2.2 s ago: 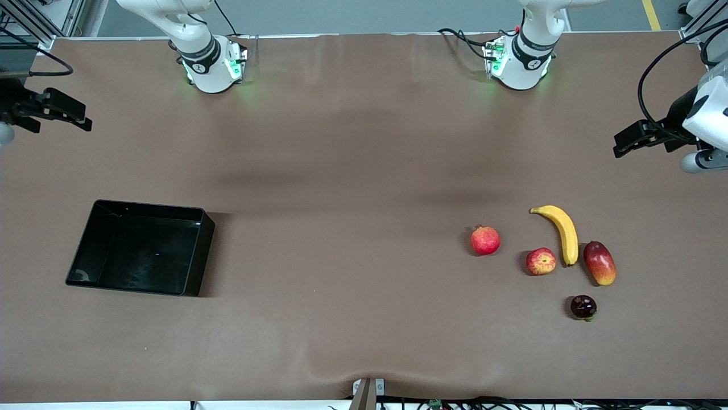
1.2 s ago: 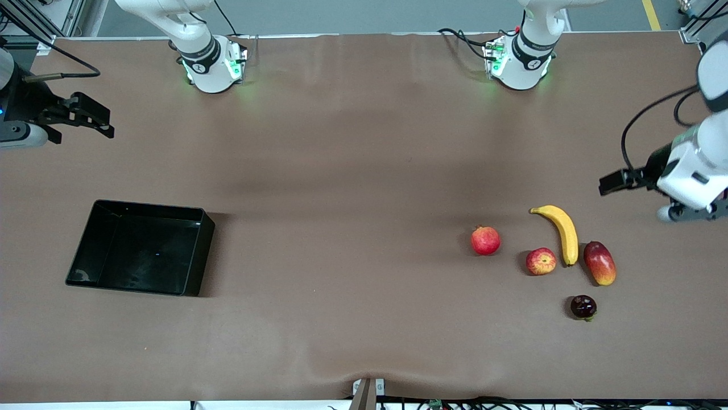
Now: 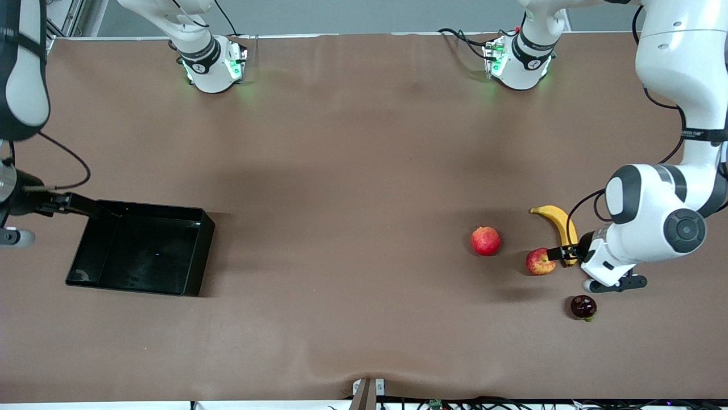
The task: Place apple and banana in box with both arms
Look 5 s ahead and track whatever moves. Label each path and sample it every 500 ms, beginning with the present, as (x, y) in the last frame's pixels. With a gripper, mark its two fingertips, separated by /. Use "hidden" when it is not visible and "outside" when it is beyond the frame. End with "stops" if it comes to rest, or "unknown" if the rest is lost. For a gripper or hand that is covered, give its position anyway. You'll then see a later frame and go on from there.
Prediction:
black box: (140, 248) (140, 248) (141, 248) (142, 248) (149, 242) (193, 223) (262, 219) (328, 220) (371, 213) (385, 207) (385, 207)
red-yellow apple: (541, 262) (541, 262) (541, 262) (541, 262) (543, 259) (550, 251) (541, 243) (519, 232) (483, 219) hidden hidden
robot's left gripper: (550, 257)/(582, 253) (536, 262)/(566, 258) (527, 265)/(557, 262) (528, 266)/(556, 263) (532, 263)/(554, 260) (539, 257)/(562, 254) (531, 245)/(556, 245) (508, 234)/(533, 235) (472, 223)/(497, 221) (430, 212)/(455, 206) (405, 212)/(427, 205)
robot's right gripper: (54, 212)/(95, 214) (49, 237)/(86, 239) (64, 245)/(97, 243) (82, 247)/(103, 244) (93, 250)/(95, 250) (127, 244)/(129, 243) (202, 232)/(204, 232) (266, 226)/(268, 226) (321, 211)/(322, 211) (325, 206)/(337, 207) (246, 234)/(276, 240)

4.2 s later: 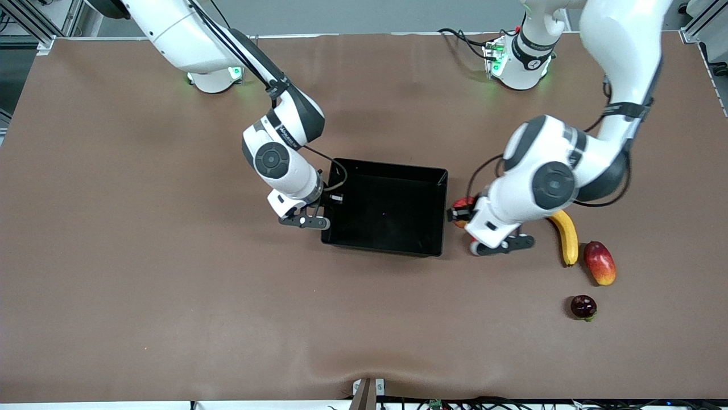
red-yellow apple: (465, 213) hidden hidden hidden hidden hidden (415, 213) stops
yellow banana: (562, 231) (562, 231) (562, 231) (562, 231) (562, 231) (562, 231) (562, 231) (562, 231) (562, 231) (563, 233) (531, 220)
robot's left gripper: (453, 217)/(478, 213) (422, 213)/(445, 206) (403, 216)/(425, 209) (403, 216)/(424, 210) (402, 221)/(431, 212) (448, 229)/(481, 214) (527, 235)/(562, 224) (565, 236)/(597, 229) (554, 235)/(582, 230) (559, 234)/(570, 232) (541, 225)/(554, 223)
robot's right gripper: (329, 206)/(330, 206) (302, 216)/(324, 219) (214, 238)/(244, 244) (175, 235)/(207, 237) (147, 231)/(180, 232) (96, 198)/(133, 198) (60, 153)/(102, 155) (32, 121)/(76, 124) (25, 118)/(71, 121) (26, 120)/(72, 123) (31, 135)/(76, 138)

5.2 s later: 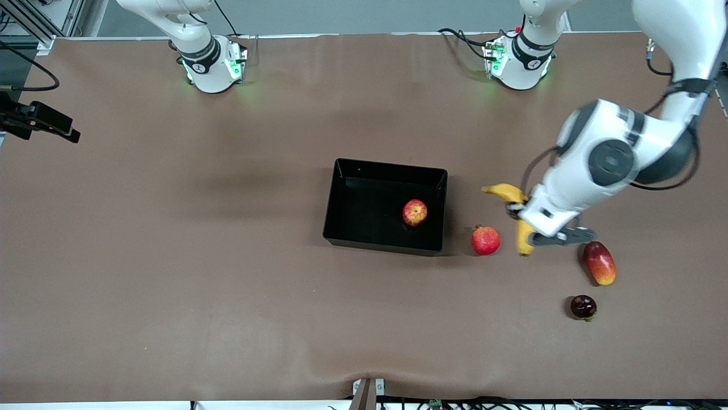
yellow banana: (518, 214) (447, 204) (377, 194) (367, 202) (365, 206) stops
robot's left gripper: (518, 217)/(532, 216) (418, 190)/(432, 190) (376, 190)/(388, 189) (367, 200)/(379, 200) (364, 206)/(375, 206) (363, 209)/(379, 209) (358, 221)/(390, 219) (445, 232)/(485, 226) (532, 222)/(577, 215) (575, 191)/(621, 185) (604, 150)/(651, 145)
robot's right gripper: (32, 135)/(76, 138) (30, 135)/(75, 138) (50, 137)/(95, 136) (55, 137)/(100, 136) (55, 137)/(100, 136) (39, 136)/(84, 137) stops

